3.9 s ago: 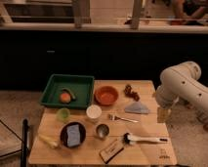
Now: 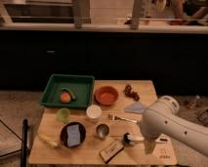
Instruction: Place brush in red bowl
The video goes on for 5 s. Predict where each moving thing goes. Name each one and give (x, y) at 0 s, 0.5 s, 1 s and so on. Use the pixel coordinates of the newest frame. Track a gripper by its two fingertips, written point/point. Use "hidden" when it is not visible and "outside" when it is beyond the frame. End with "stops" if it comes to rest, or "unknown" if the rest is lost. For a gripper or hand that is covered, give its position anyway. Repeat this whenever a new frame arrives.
white dish brush with black bristles: (144, 139) (144, 139) (144, 139) (144, 139) (144, 139) (144, 139) (143, 137) (143, 135) (142, 132) (142, 130) (141, 128)
robot's right gripper: (147, 152)/(138, 126) (147, 155)/(137, 129) (146, 157)/(137, 131) (147, 155)/(136, 130) (148, 154)/(138, 130) (151, 151)/(140, 128) (150, 149)/(141, 129) (148, 144)/(145, 137) (149, 141)/(148, 140) (151, 138)/(150, 137) (152, 135)/(152, 133)

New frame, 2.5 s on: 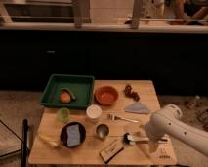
white dish brush with black bristles: (144, 139) (143, 137) (143, 135) (142, 132) (142, 130) (141, 128) (141, 126) (140, 123) (138, 119) (136, 114) (134, 109)
robot's right gripper: (151, 151)/(140, 128) (150, 149)/(141, 129) (148, 144)/(145, 137) (149, 141)/(148, 140) (151, 138)/(150, 137) (152, 135)/(152, 133) (149, 127)/(148, 126) (147, 123)/(146, 121) (145, 117)/(144, 115) (142, 111)/(142, 110) (139, 106)/(139, 105)

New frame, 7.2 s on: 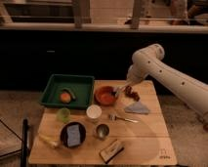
white dish brush with black bristles: (124, 87) (124, 87) (124, 87) (121, 88) (115, 88) (111, 89) (108, 90) (106, 90) (105, 90) (110, 91) (116, 92)
robot's right gripper: (130, 86)/(130, 85) (130, 86)/(130, 85) (129, 87)/(129, 86) (126, 87)/(125, 86) (120, 88)/(119, 87) (117, 89)/(116, 88) (113, 90)/(112, 89) (111, 90)/(110, 89) (112, 93)/(107, 87) (117, 97)/(105, 83) (116, 98)/(104, 83)

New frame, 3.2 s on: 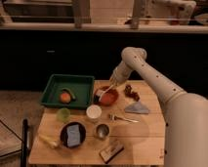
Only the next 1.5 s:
white dish brush with black bristles: (107, 90) (105, 89) (106, 90) (113, 91)
robot's right gripper: (112, 90)/(112, 89) (111, 90)/(110, 89) (114, 95)/(106, 85) (116, 97)/(104, 83)

